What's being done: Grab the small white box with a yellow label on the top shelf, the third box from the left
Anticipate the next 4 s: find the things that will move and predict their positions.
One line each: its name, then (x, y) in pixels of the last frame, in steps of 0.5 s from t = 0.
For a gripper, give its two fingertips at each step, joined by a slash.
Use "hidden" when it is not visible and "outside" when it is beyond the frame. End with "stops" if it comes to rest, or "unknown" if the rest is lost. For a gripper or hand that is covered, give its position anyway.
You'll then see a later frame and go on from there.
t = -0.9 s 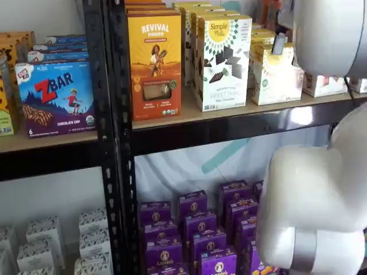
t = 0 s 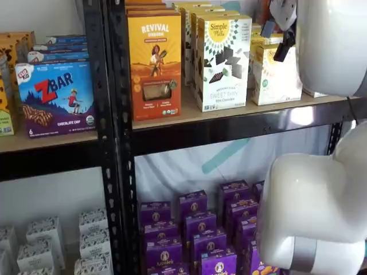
small white box with yellow label: (277, 74) (277, 74) (277, 74) (277, 74) (277, 74) (278, 74) (279, 74) (280, 74) (284, 76)
robot gripper: (279, 61)/(265, 37) (282, 62)/(268, 42) (286, 64)/(270, 48) (287, 67)/(272, 50) (285, 70)/(272, 52) (283, 71)/(274, 59) (281, 72)/(277, 65) (282, 71)/(279, 66) (286, 72)/(283, 67)

